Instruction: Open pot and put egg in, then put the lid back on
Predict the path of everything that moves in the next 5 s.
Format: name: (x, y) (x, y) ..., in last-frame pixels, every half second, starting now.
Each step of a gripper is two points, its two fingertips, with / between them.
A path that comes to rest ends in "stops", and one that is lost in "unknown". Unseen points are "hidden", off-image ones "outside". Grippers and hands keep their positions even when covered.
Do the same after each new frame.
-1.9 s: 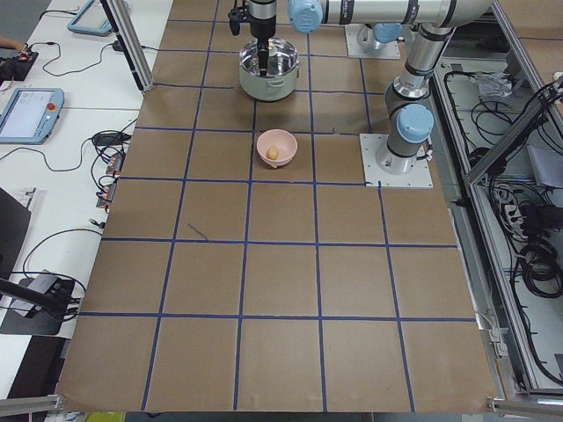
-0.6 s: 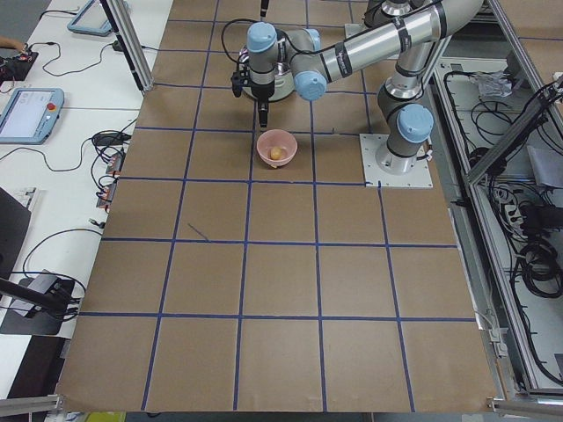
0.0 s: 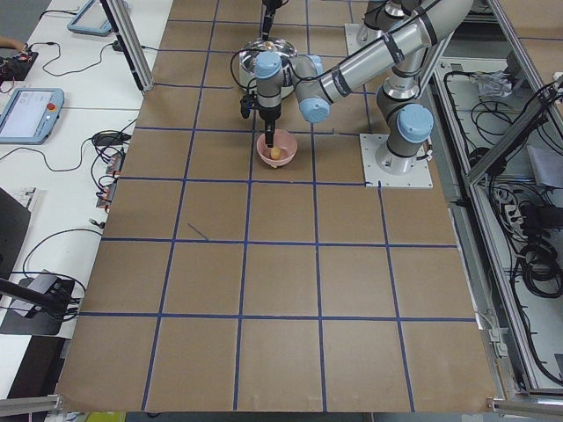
brown egg: (275, 153) (275, 153) (275, 153) (275, 153) (275, 153) (275, 153) (271, 136) (266, 114) (261, 91) (263, 84) (267, 77)
glass pot lid: (268, 56) (268, 56) (268, 56) (268, 56) (267, 47) (265, 22) hidden hidden hidden hidden hidden
robot's left gripper: (271, 147)/(272, 129) (276, 155)/(276, 138) (276, 159)/(277, 141) (277, 160)/(277, 143) (277, 160)/(277, 143) (277, 158)/(277, 147) (276, 157)/(276, 145) (269, 129)/(270, 117) (262, 98)/(262, 87) (261, 66)/(260, 56) (267, 70)/(266, 60)
robot's right gripper: (265, 41)/(270, 29) (267, 55)/(272, 43) (268, 58)/(270, 44) (267, 56)/(269, 44) (266, 52)/(267, 43) (263, 23)/(264, 15) outside outside outside stops

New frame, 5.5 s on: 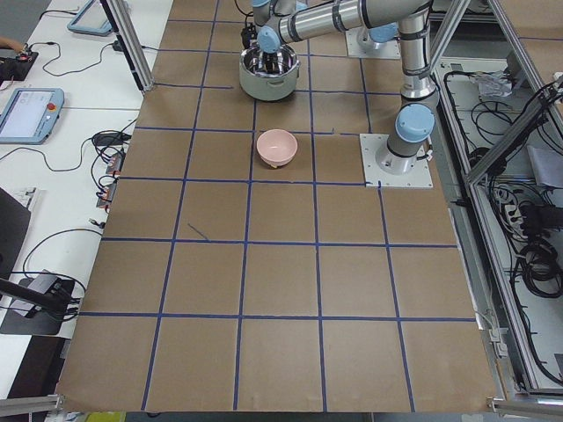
glass pot lid: hidden hidden hidden hidden (267, 33) (269, 53) stops
robot's left gripper: (271, 74)/(271, 64) (273, 76)/(272, 66) (271, 72)/(270, 60) (270, 58)/(269, 42) (272, 61)/(270, 44) (269, 62)/(268, 45) stops
robot's right gripper: outside outside outside outside (269, 6)/outside (268, 47)/(269, 40) (271, 55)/(272, 48) (270, 55)/(271, 47) (269, 54)/(269, 46) stops

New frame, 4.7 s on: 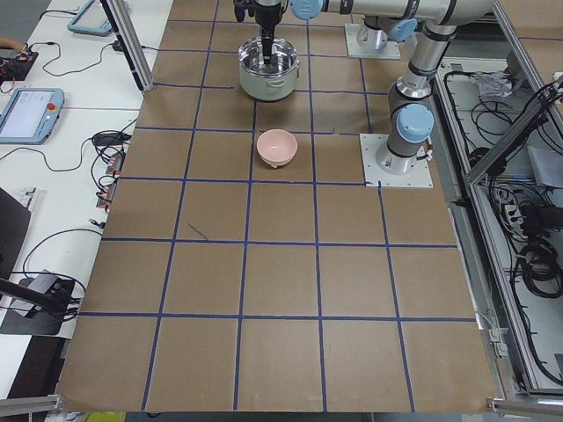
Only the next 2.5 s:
robot's right gripper: (266, 53)/(266, 45) (267, 53)/(268, 45) (267, 54)/(268, 44) (261, 36)/(262, 23) outside outside

